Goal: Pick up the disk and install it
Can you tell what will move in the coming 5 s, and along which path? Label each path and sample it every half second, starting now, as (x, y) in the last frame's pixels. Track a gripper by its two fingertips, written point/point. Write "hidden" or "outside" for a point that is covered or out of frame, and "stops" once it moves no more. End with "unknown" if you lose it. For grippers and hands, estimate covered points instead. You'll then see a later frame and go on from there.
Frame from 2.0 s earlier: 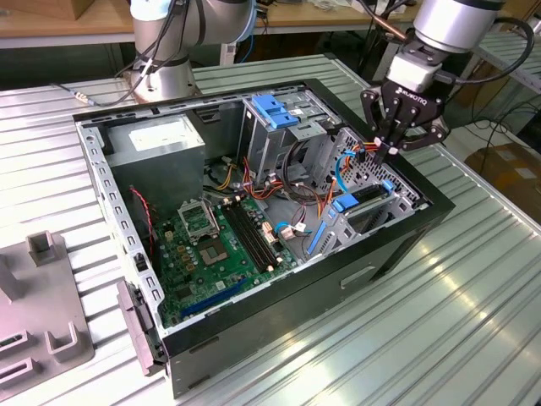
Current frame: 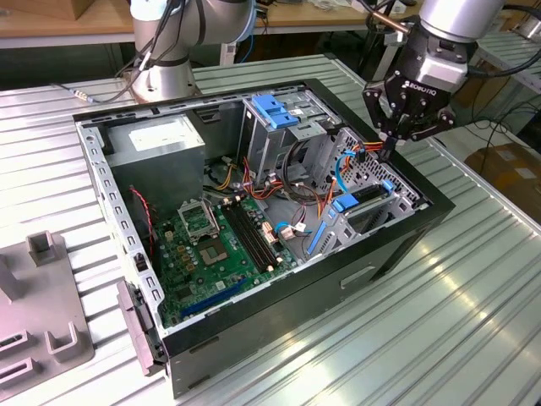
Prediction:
gripper: (385, 150)/(385, 150) (387, 149)/(387, 149) (387, 148)/(392, 149) (387, 146)/(396, 149) (388, 146)/(398, 148) (389, 146)/(398, 147) (389, 146)/(398, 147) (390, 146)/(399, 147) stops

